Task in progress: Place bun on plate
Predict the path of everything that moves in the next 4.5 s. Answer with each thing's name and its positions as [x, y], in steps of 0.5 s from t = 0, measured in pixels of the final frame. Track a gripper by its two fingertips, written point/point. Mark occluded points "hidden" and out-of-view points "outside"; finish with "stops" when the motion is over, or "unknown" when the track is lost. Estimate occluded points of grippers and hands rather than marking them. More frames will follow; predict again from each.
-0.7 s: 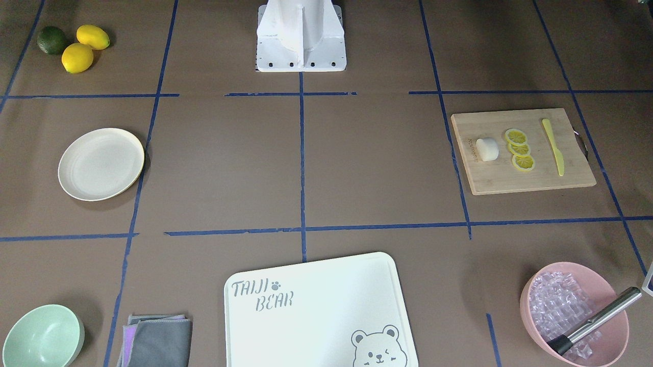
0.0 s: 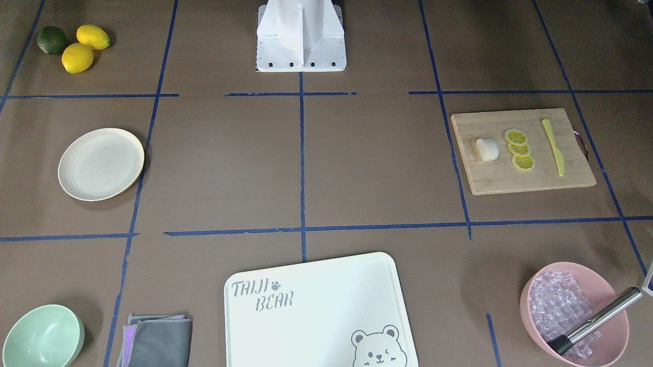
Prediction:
white round plate: [101, 164] [101, 164] [101, 164] [103, 162] [106, 160] [138, 165] [194, 166] [274, 159] [299, 156] [301, 155]
robot's right gripper: outside outside [61, 170]/[25, 174] [82, 164]/[50, 168] [77, 163]/[66, 165] [86, 164]/[84, 164] [163, 174]/[162, 174] [249, 161]/[248, 162] [266, 156]/[265, 156] [254, 165]/[234, 167]

